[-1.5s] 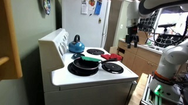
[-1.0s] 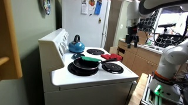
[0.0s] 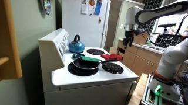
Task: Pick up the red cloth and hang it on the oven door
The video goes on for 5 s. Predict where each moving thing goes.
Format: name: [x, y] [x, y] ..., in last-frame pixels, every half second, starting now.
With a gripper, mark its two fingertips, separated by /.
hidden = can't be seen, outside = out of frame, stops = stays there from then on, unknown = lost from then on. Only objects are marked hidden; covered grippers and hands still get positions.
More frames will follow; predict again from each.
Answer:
red cloth oven mitt: [112, 57] [112, 57] [112, 57] [112, 57] [112, 57] [112, 57] [112, 57] [112, 57] [113, 56] [116, 53] [123, 51]
gripper: [130, 46]/[126, 49] [129, 46]/[125, 49] [122, 47]/[120, 49] [119, 51]/[119, 52] [118, 53]/[119, 55] [115, 53]/[116, 55] [115, 55]/[115, 56] [115, 55]/[115, 55] [116, 53]/[115, 53] [121, 48]/[121, 48] [128, 43]/[128, 43]

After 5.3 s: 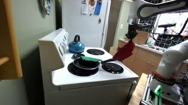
red cloth oven mitt: [125, 52] [127, 53] [128, 53] [129, 54] [129, 55] [128, 55] [128, 56] [128, 56] [128, 56] [129, 57] [130, 57]
gripper: [130, 42]/[130, 42] [134, 43]/[133, 43] [135, 43]/[134, 43] [135, 44]/[134, 44] [135, 45]/[134, 45] [134, 46]/[134, 46] [134, 46]/[133, 46] [134, 48]/[134, 48] [133, 48]/[133, 48] [135, 48]/[134, 48] [135, 48]/[135, 48]

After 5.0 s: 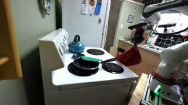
red cloth oven mitt: [130, 57] [131, 59] [131, 60] [131, 60] [133, 60] [132, 60] [130, 59] [128, 57] [124, 55] [123, 55] [122, 55]
gripper: [135, 48]/[135, 48] [136, 51]/[136, 51] [137, 52]/[137, 52] [137, 52]/[137, 52] [137, 51]/[137, 51] [134, 51]/[134, 51] [132, 50]/[131, 50] [129, 48]/[129, 48] [126, 45]/[126, 44] [124, 44]/[124, 44] [123, 46]/[122, 46]

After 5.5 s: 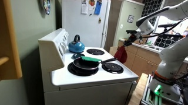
red cloth oven mitt: [121, 55] [121, 57] [121, 58] [122, 59] [122, 60] [123, 63] [124, 66] [124, 69] [124, 69] hidden hidden
gripper: [122, 48]/[122, 48] [122, 48]/[122, 48] [122, 51]/[122, 51] [122, 52]/[122, 52] [123, 53]/[123, 53] [126, 56]/[126, 56] [126, 59]/[126, 59] [126, 62]/[126, 62] stops

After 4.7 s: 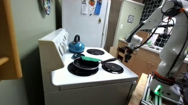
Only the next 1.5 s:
gripper: [126, 63]/[125, 62] [127, 62]/[124, 61] [127, 59]/[124, 58] [128, 56]/[125, 55]

